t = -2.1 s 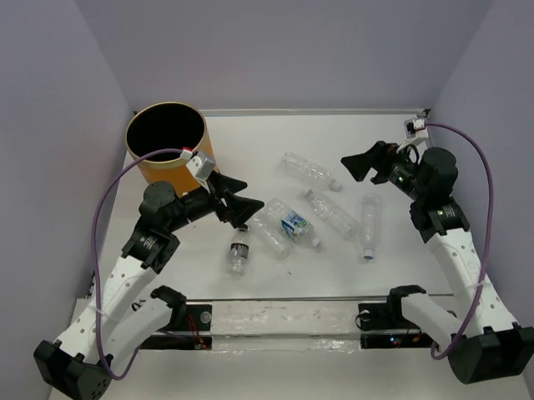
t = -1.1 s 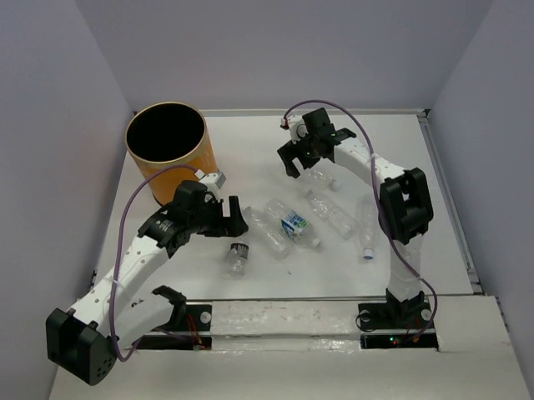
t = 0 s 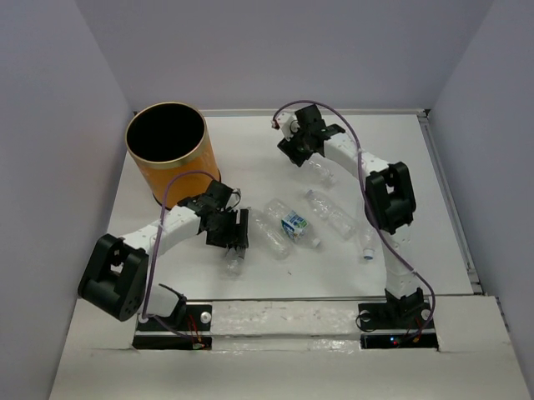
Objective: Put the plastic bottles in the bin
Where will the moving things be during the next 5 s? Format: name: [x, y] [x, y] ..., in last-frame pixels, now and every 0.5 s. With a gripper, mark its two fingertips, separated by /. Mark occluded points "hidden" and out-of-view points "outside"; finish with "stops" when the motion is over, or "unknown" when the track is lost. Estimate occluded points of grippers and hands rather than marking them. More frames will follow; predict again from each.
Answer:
small bottle with black label: [236, 251] [236, 211] [214, 132] hidden hidden hidden hidden hidden hidden hidden hidden
clear plastic bottle: [310, 166] [308, 127] [285, 142] [250, 139] [214, 134] [179, 135] [150, 142] hidden hidden hidden hidden
clear plastic bottle: [268, 233] [268, 233] [268, 233] [268, 233] [268, 233] [268, 233] [268, 233] [268, 233] [265, 234] [250, 225] [217, 175]
robot's left gripper: [227, 245]/[248, 245] [229, 213]/[244, 213] [164, 107]/[182, 100] [140, 130]/[168, 113] [150, 171]/[177, 157] [180, 214]/[202, 202] [203, 220]/[222, 208] [241, 228]/[263, 218] [248, 224]/[268, 214] [240, 214]/[257, 208] [203, 155]/[222, 146]
robot's right gripper: [292, 161]/[300, 150] [292, 114]/[306, 102] [274, 147]/[285, 137] [243, 141]/[253, 128] [199, 97]/[211, 87] [162, 105]/[176, 95] [190, 124]/[211, 106] [281, 201]/[301, 191] [284, 216]/[305, 207] [273, 209]/[293, 199] [273, 212]/[291, 202]

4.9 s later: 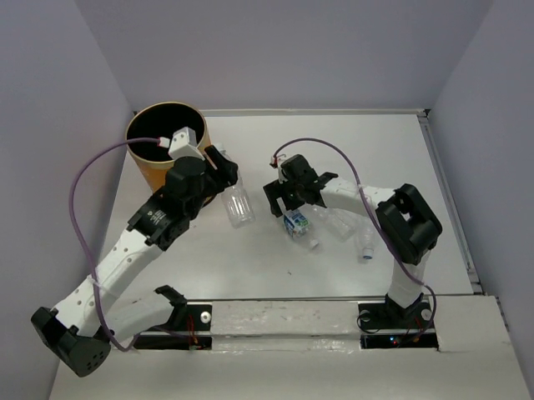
clear plastic bottle: [233, 189] [159, 122] [164, 135] [169, 148] [168, 149] [157, 153] stops
bottle with blue-green label: [295, 222] [291, 217] [259, 181] [214, 137] [181, 109] [182, 143] stops
clear plastic bottle: [331, 213] [331, 213] [331, 213] [331, 213] [331, 213] [331, 213] [331, 213] [331, 213] [331, 212] [328, 210] [310, 208]
robot's left gripper: [216, 172]/[234, 164] [128, 111]/[148, 94] [120, 111]/[148, 90] [135, 155]/[164, 139] [156, 199]/[183, 186] [169, 192]/[196, 182] [240, 195]/[264, 189] [297, 202]/[321, 197] [307, 200]/[330, 195] [309, 196]/[328, 193] [290, 188]/[311, 187]
robot's right gripper: [272, 212]/[292, 201] [268, 206]/[282, 198] [245, 185]/[257, 174] [194, 118]/[207, 106] [167, 84]/[179, 74] [165, 111]/[185, 96] [300, 117]/[324, 116] [374, 173]/[398, 186] [364, 191]/[387, 204] [360, 198]/[378, 210] [356, 201]/[371, 210]

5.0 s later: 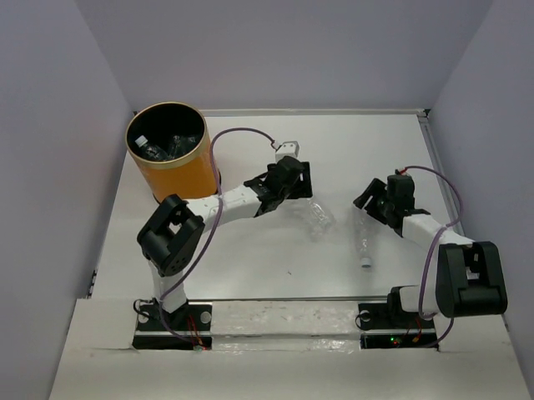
clear plastic bottle: [309, 208] [283, 177] [209, 141] [182, 146] [165, 151] [159, 155] stops
clear bottle with blue-white cap: [363, 233] [357, 229] [331, 216] [294, 196] [233, 139] [204, 106] [198, 100] [200, 92] [194, 109] [189, 127] [164, 137]
robot's left gripper: [289, 187]/[310, 186] [253, 158]/[276, 156] [121, 122]/[146, 106] [123, 137]/[151, 119] [129, 135]/[159, 118] [141, 146]/[171, 132] [144, 147]/[174, 133] [143, 147]/[172, 133] [144, 147]/[173, 133] [140, 148]/[169, 133] [135, 144]/[164, 130]
robot's right gripper: [356, 201]/[370, 211] [351, 193]/[364, 201] [330, 193]/[343, 199] [290, 179]/[302, 182] [216, 100]/[230, 100] [190, 64]/[203, 66] [190, 63]/[200, 65] [201, 50]/[209, 53] [199, 69]/[207, 75] [178, 100]/[195, 100] [177, 100]/[197, 90]

